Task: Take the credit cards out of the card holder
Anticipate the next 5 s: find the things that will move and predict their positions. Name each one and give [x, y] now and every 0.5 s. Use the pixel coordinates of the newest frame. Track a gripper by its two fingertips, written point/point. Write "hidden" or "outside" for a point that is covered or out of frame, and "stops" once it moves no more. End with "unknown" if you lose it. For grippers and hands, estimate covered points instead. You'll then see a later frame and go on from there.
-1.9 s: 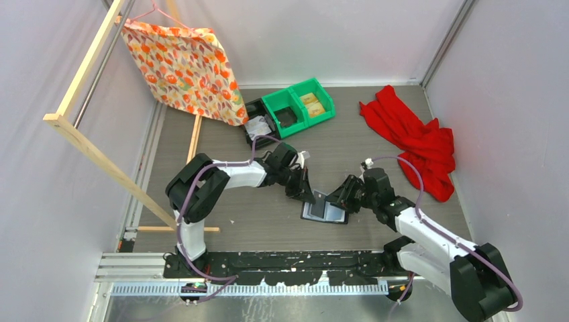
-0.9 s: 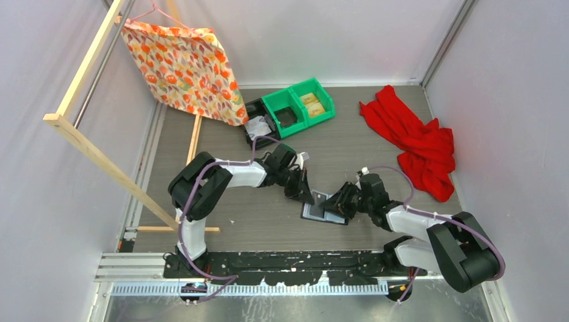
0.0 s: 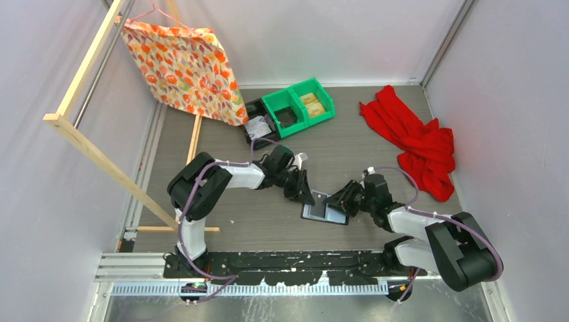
black card holder with clear sleeves: [325, 208] [325, 208] [325, 208] [325, 208] [324, 209] [323, 211] [320, 211] [320, 211] [316, 210] [308, 208] [301, 206]
black credit card: [318, 205] [319, 205] [320, 205] [320, 205] [320, 205] [320, 207] [320, 208] [319, 209] [319, 208] [320, 209] [315, 179]
robot's left gripper: [312, 204]/[314, 203] [314, 204]/[314, 204] [315, 205]/[315, 205] [315, 205]/[315, 205] [314, 205]/[316, 204] [314, 205]/[314, 205] [310, 205]/[311, 204] [310, 204]/[310, 204] [309, 204]/[310, 204] [298, 202]/[298, 201] [286, 202]/[286, 201]

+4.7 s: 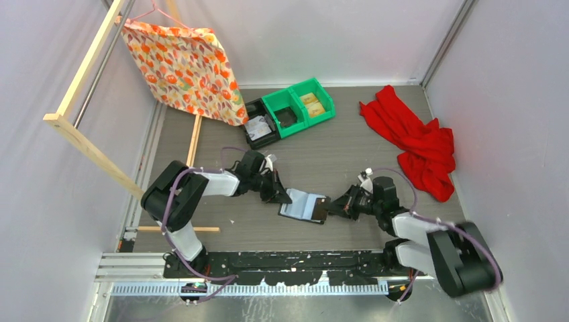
black card holder with clear sleeves: [303, 206] [300, 206] [297, 206] [297, 206] [297, 206] [297, 207] [300, 209] [302, 211] [317, 213] [327, 211] [335, 209]
black credit card: [321, 209] [311, 158] [300, 107] [285, 100] [284, 107] [283, 114] stops
dark grey credit card: hidden hidden hidden hidden hidden hidden hidden hidden [309, 213] [318, 212] [326, 210]
robot's left gripper: [290, 201]/[290, 201] [284, 203]/[284, 203] [283, 203]/[283, 203] [284, 204]/[284, 203] [284, 204]/[284, 204] [284, 204]/[284, 204] [282, 204]/[282, 204] [294, 208]/[295, 208] [310, 210]/[314, 210] [326, 212]/[330, 212] [340, 207]/[344, 206]
robot's right gripper: [325, 207]/[325, 207] [329, 172]/[329, 172] [306, 105]/[307, 106] [288, 101]/[288, 101] [284, 106]/[285, 107] [286, 108]/[291, 114] [315, 134]/[323, 138] [340, 181]/[349, 185] [344, 184]/[353, 187] [352, 186]/[361, 190] [348, 190]/[357, 195]

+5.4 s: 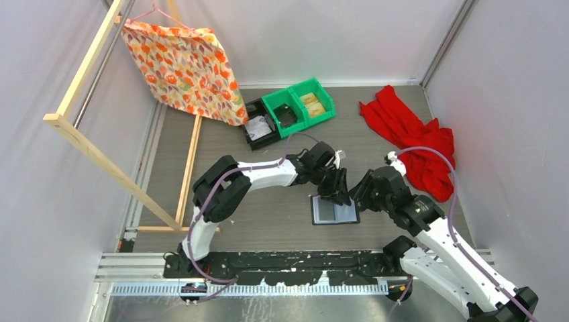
robot's left gripper: [343, 205]/[351, 204] [338, 202]/[347, 200] [308, 190]/[315, 188] [292, 203]/[302, 200] [292, 204]/[301, 200] [293, 203]/[302, 200] [294, 204]/[303, 201] [297, 205]/[306, 202] [301, 207]/[310, 205] stops
robot's right gripper: [350, 193]/[358, 197] [355, 195]/[361, 198] [331, 199]/[337, 201] [319, 203]/[331, 203] [317, 209]/[332, 208] [317, 208]/[329, 207] [323, 208]/[336, 208] [325, 207]/[339, 206] [321, 210]/[335, 208] [327, 209]/[334, 209] [333, 209]/[335, 208]

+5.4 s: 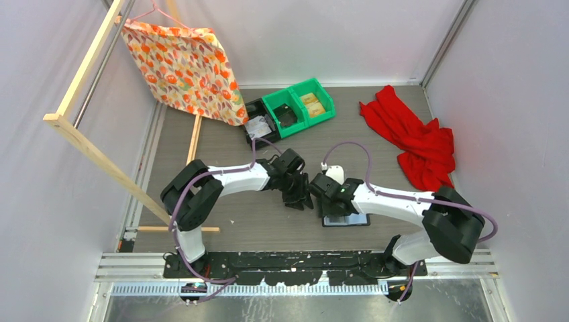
black card holder with clear sleeves: [346, 212] [348, 211] [349, 211] [349, 211] [349, 211] [349, 211] [346, 212] [343, 213] [336, 212] [310, 209] [302, 210]
dark grey credit card: [337, 211] [339, 210] [339, 210] [339, 210] [339, 210] [339, 210] [337, 210] [334, 211] [327, 210] [301, 208] [293, 209]
robot's left gripper: [304, 209]/[312, 207] [304, 211]/[312, 209] [304, 211]/[312, 209] [312, 215]/[321, 213] [318, 209]/[328, 207] [305, 205]/[315, 203] [292, 209]/[303, 207] [293, 209]/[304, 206] [293, 208]/[303, 206] [285, 212]/[294, 209] [281, 212]/[288, 208]
robot's right gripper: [324, 213]/[338, 211] [329, 210]/[331, 210] [331, 208]/[336, 208] [354, 201]/[356, 202] [364, 204]/[365, 204] [362, 207]/[362, 207] [351, 206]/[351, 206] [345, 210]/[346, 210] [346, 213]/[346, 213] [312, 208]/[312, 208] [303, 208]/[303, 208]

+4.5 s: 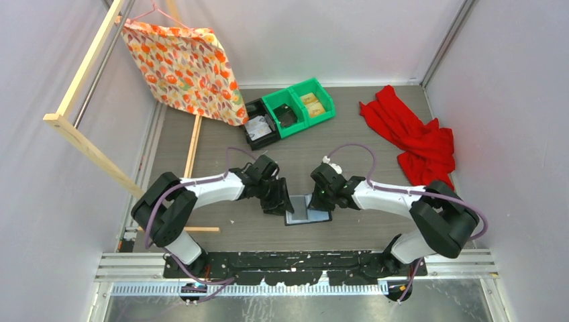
robot's left gripper: [284, 213]/[293, 210] [282, 211]/[288, 207] [286, 200]/[293, 197] [281, 202]/[288, 200] [288, 203]/[292, 201] [296, 202]/[297, 202] [301, 202]/[303, 201] stops

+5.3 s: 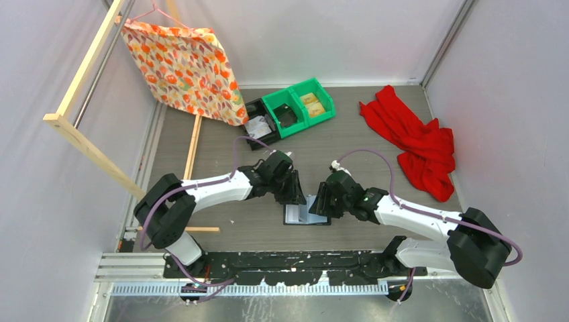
robot's left gripper: [300, 203]/[305, 202] [301, 203]/[305, 202] [302, 203]/[306, 202] [302, 203]/[306, 202] [302, 203]/[306, 202] [301, 202]/[306, 201] [300, 201]/[305, 200] [289, 209]/[291, 209] [290, 209]/[292, 209] [293, 206]/[294, 206] [294, 204]/[298, 203]

